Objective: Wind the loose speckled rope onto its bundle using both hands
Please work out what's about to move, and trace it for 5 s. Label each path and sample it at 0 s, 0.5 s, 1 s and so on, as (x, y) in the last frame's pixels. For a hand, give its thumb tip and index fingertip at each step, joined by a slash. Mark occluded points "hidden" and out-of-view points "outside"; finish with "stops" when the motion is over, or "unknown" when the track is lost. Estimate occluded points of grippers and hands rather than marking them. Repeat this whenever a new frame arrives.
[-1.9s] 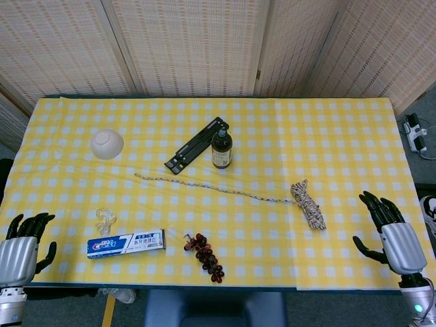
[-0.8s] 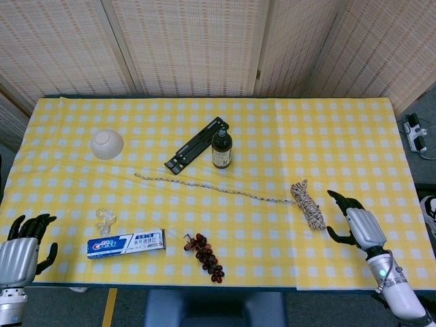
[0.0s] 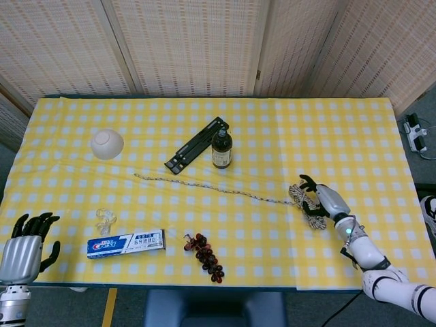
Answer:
speckled rope bundle: (288, 202) (281, 204) (280, 204) (280, 204) (280, 205) (280, 205) (280, 204) (280, 200) (285, 192) (290, 185) (289, 184)
left hand: (58, 242)/(59, 217) (53, 242)/(55, 219) (57, 244)/(57, 218) (60, 245)/(59, 219) (59, 246)/(58, 219) (58, 246)/(57, 219) (59, 245)/(58, 219) (68, 238)/(69, 211) (102, 219)/(108, 196) (143, 196)/(150, 179) (157, 187)/(162, 175)
right hand: (304, 202)/(300, 187) (287, 211)/(280, 194) (312, 218)/(301, 185) (315, 215)/(305, 184) (307, 217)/(296, 190) (304, 215)/(296, 195) (302, 212)/(296, 198) (302, 207)/(297, 194) (308, 197)/(303, 184) (312, 190)/(308, 176) (309, 189)/(305, 175)

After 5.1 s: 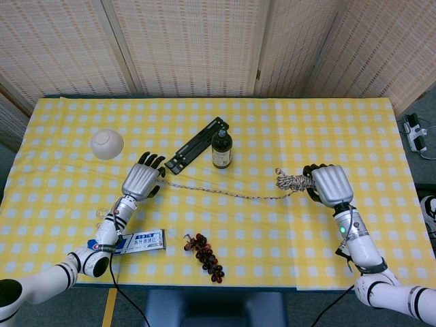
speckled rope bundle: (288, 184) (289, 185) (290, 185) (291, 185) (290, 185) (274, 192) (227, 214) (204, 229) (198, 211) (202, 186) (210, 174)
left hand: (159, 187)/(163, 175) (161, 185)/(165, 174) (161, 184)/(163, 177) (162, 183)/(163, 179) (161, 183)/(162, 180) (155, 176)/(156, 172) (159, 180)/(160, 176) (177, 181)/(179, 177) (198, 201)/(202, 197) (171, 215)/(173, 210) (137, 212)/(139, 207)
right hand: (309, 189)/(305, 175) (309, 189)/(305, 176) (309, 189)/(305, 176) (311, 189)/(307, 176) (310, 189)/(306, 176) (294, 198)/(288, 184) (243, 220)/(234, 206) (220, 235)/(211, 221) (201, 221)/(198, 206) (208, 194)/(209, 176) (217, 183)/(219, 163)

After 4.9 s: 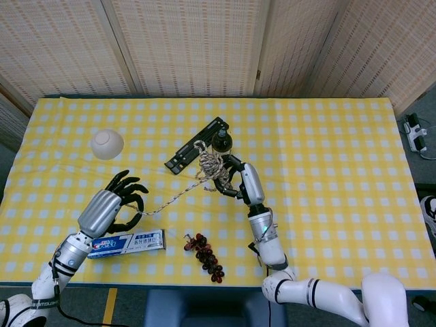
speckled rope bundle: (209, 174) (211, 177) (212, 186) (201, 204) (191, 214) (192, 207) (201, 190) (209, 181) (207, 190) (192, 208) (182, 217)
left hand: (140, 214)/(141, 209) (129, 202)/(130, 198) (128, 191)/(129, 186) (139, 174)/(141, 170) (174, 178)/(176, 174) (193, 200)/(198, 196) (170, 203)/(173, 199) (149, 200)/(150, 195) (143, 188)/(144, 183) (153, 179)/(154, 175) (173, 180)/(175, 176)
right hand: (216, 181)/(219, 163) (221, 189)/(222, 166) (224, 199)/(224, 176) (215, 216)/(210, 196) (199, 223)/(194, 207) (192, 215)/(192, 198) (204, 200)/(206, 182) (214, 191)/(218, 172) (215, 202)/(213, 180) (204, 219)/(197, 199) (191, 226)/(184, 208)

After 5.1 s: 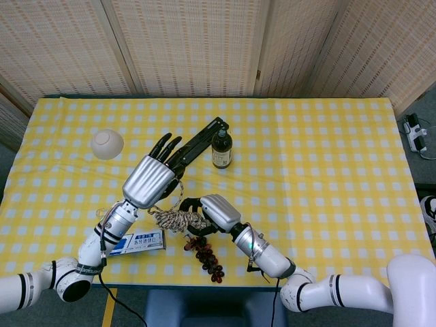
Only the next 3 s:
speckled rope bundle: (180, 218) (180, 207) (187, 189) (190, 179) (194, 179) (203, 179) (213, 180)
left hand: (177, 181)/(180, 176) (185, 189)/(188, 182) (174, 189)/(176, 183) (165, 187)/(168, 180) (162, 191)/(170, 173) (137, 196)/(145, 166) (90, 195)/(93, 168)
right hand: (189, 227)/(181, 210) (186, 217)/(184, 198) (189, 200)/(190, 182) (196, 192)/(198, 174) (201, 190)/(202, 171) (211, 187)/(210, 168) (221, 187)/(219, 169)

